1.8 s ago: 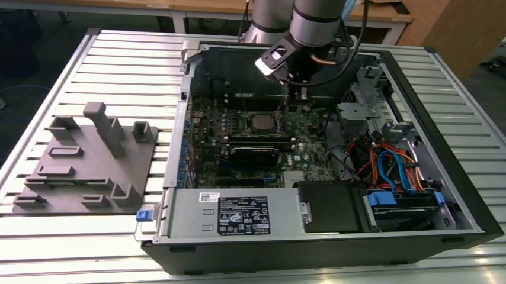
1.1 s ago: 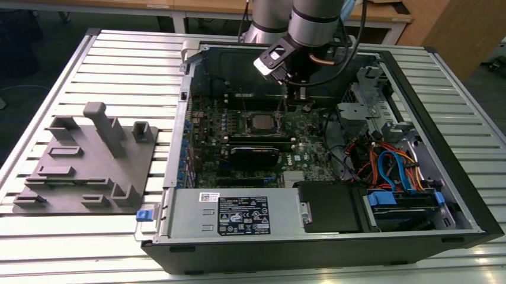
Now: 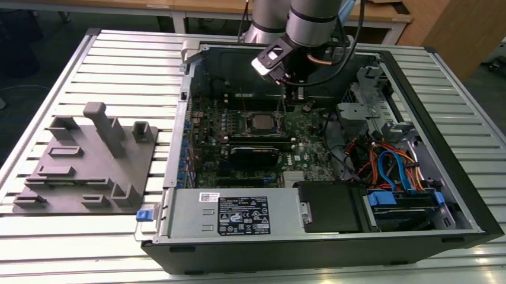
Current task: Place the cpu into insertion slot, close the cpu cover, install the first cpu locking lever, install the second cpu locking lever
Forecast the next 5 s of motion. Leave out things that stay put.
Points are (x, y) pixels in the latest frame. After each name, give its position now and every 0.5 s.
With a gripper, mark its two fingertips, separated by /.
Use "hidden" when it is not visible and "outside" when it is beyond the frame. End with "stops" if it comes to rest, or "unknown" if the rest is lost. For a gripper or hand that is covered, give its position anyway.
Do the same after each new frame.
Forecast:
metal cpu cover frame: (279, 112) (278, 112) (273, 115) (263, 122) stops
gripper: (287, 114)/(287, 114) (286, 114)/(286, 114) (285, 114)/(285, 114) (285, 114)/(285, 114) (285, 114)/(285, 114) (285, 114)/(285, 114) (283, 115)/(283, 115) (279, 117)/(279, 117) stops

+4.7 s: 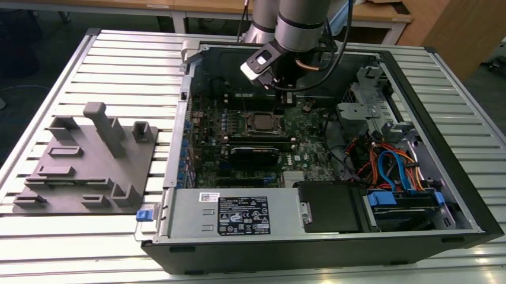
gripper: (277, 117)/(277, 117) (276, 117)/(276, 117) (273, 117)/(273, 117) (268, 118)/(268, 118) (263, 119)/(263, 119) (258, 120)/(258, 120) (256, 122)/(256, 122) (252, 123)/(252, 123) stops

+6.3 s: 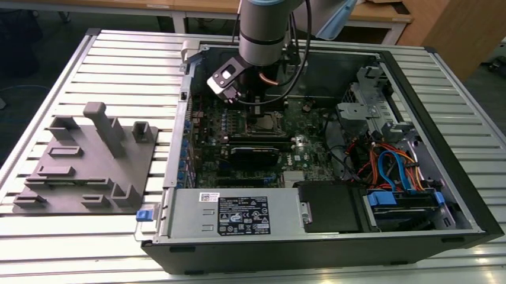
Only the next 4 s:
gripper: (251, 125)/(251, 125) (251, 125)/(251, 125) (251, 125)/(251, 125) (251, 124)/(251, 124) (252, 124)/(252, 124) (256, 124)/(256, 124) (261, 124)/(261, 124) stops

